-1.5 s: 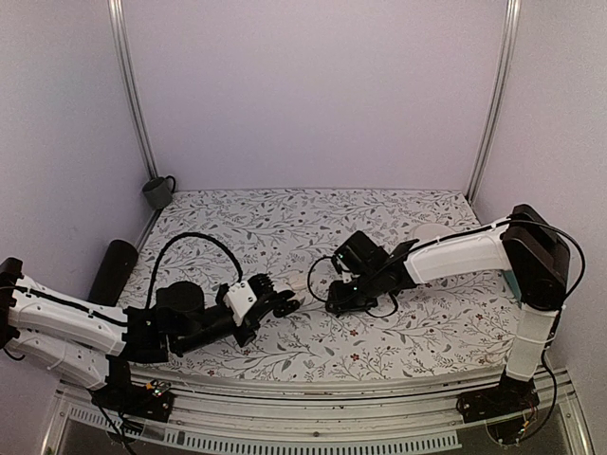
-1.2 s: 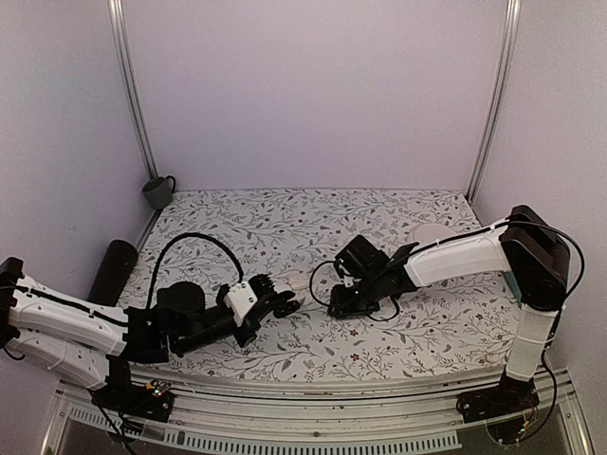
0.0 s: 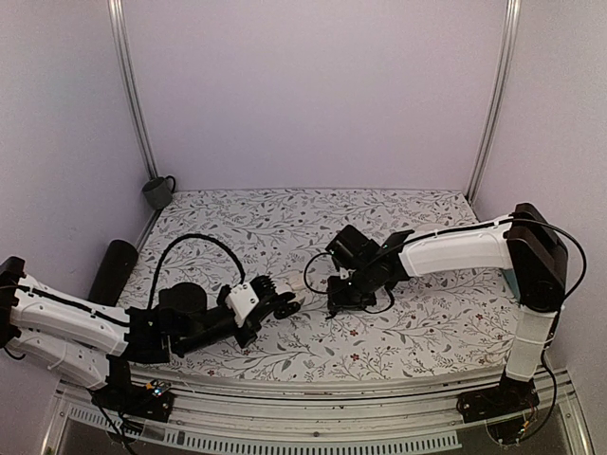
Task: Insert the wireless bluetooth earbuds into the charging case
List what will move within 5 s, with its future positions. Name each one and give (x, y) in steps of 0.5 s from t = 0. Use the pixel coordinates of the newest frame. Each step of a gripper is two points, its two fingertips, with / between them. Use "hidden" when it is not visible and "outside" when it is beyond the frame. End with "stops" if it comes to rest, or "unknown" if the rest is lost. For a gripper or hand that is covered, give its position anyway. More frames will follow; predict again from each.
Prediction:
robot's right gripper: (329, 307)/(339, 307) (329, 308)/(340, 310) (328, 308)/(339, 310) (328, 312)/(337, 313) (328, 312)/(336, 313) (327, 312)/(334, 312) (326, 311)/(337, 312) (334, 316)/(351, 315) (330, 319)/(349, 318) (346, 325)/(363, 323) (345, 320)/(361, 319)

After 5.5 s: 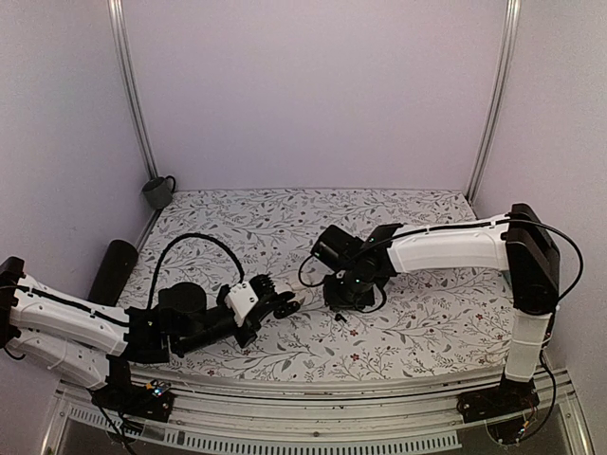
robot's right gripper: (332, 306)/(342, 306) (333, 314)/(345, 314) (335, 316)/(343, 316) (332, 316)/(340, 315) (334, 316)/(338, 316) (331, 317)/(337, 316) (340, 315)/(346, 314) (344, 314)/(347, 313) (345, 315)/(353, 315) (346, 314)/(355, 315) (349, 317)/(350, 317)

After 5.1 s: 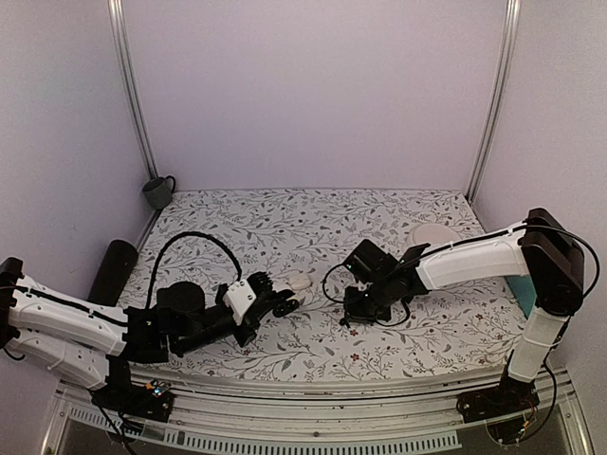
black charging case: (285, 303) (285, 303) (285, 303) (285, 303) (282, 300) (282, 300) (282, 300) (282, 299) (277, 291) (286, 288) (293, 272)
robot's left gripper: (276, 296)/(279, 300) (277, 296)/(279, 300) (277, 296)/(280, 301) (277, 296)/(279, 300) (273, 292)/(276, 296) (273, 292)/(276, 296) (273, 292)/(275, 296) (272, 292)/(275, 296) (266, 282)/(269, 286) (276, 282)/(278, 284) (282, 266)/(285, 268)
robot's right gripper: (349, 317)/(350, 317) (344, 331)/(345, 331) (342, 321)/(349, 321) (326, 314)/(340, 308) (329, 319)/(340, 310) (333, 333)/(342, 324) (333, 329)/(340, 321) (334, 326)/(337, 322) (334, 308)/(337, 305) (321, 257)/(325, 254) (297, 238)/(302, 235)

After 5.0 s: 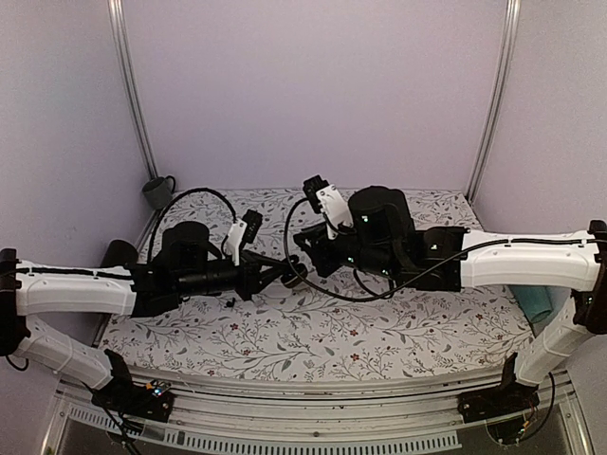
robot's right gripper: (296, 238)/(301, 235) (290, 243)/(295, 240) (286, 255)/(291, 251) (290, 254)/(295, 249) (290, 254)/(295, 250) (289, 256)/(293, 251) (284, 262)/(292, 252) (280, 270)/(291, 258) (280, 268)/(293, 258) (281, 266)/(296, 256) (290, 262)/(304, 253)

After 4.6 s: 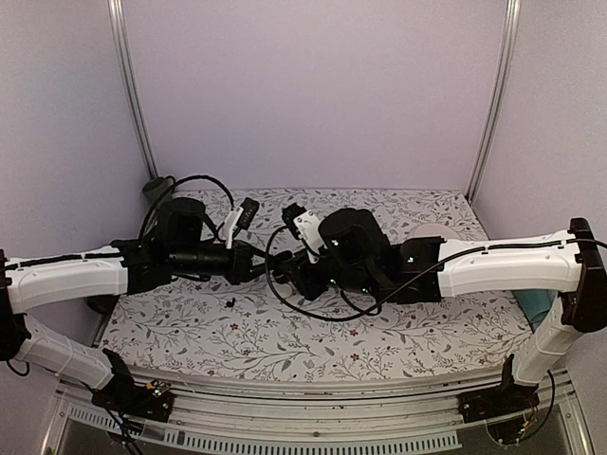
robot's right gripper: (282, 267)/(296, 257) (298, 254)/(312, 248) (290, 266)/(306, 260) (287, 274)/(305, 268) (289, 275)/(307, 270) (293, 272)/(311, 268) (295, 271)/(313, 268) (295, 270)/(313, 267) (292, 268)/(310, 266) stops

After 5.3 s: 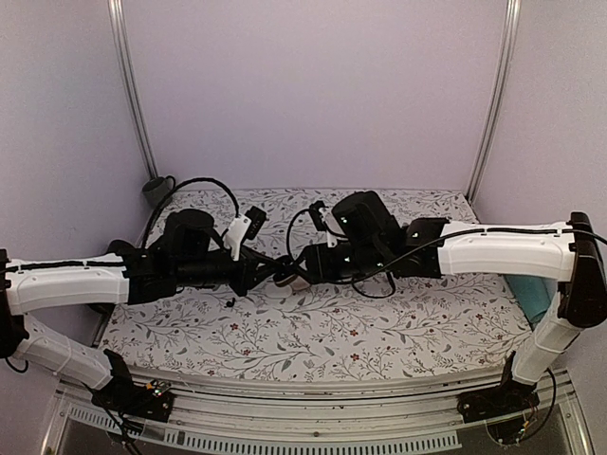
black charging case: (285, 271) (279, 276) (277, 293) (278, 311) (280, 314) (281, 312) (280, 314) stops
black earbud: (287, 269) (283, 275) (280, 293) (281, 311) (283, 314) (283, 312) (283, 314) (282, 318) hidden hidden (280, 348)
robot's left gripper: (276, 265)/(279, 267) (271, 270)/(274, 272) (265, 288)/(268, 290) (271, 307)/(273, 309) (272, 306)/(275, 308) (272, 307)/(275, 309) (271, 309)/(274, 311) stops
robot's right gripper: (293, 268)/(311, 266) (286, 273)/(304, 271) (283, 289)/(300, 287) (288, 308)/(305, 306) (297, 316)/(313, 316) (295, 305)/(310, 307) (286, 314)/(301, 315) (288, 318)/(303, 319) (286, 311)/(301, 312) (283, 317)/(299, 318) (293, 314)/(308, 315)

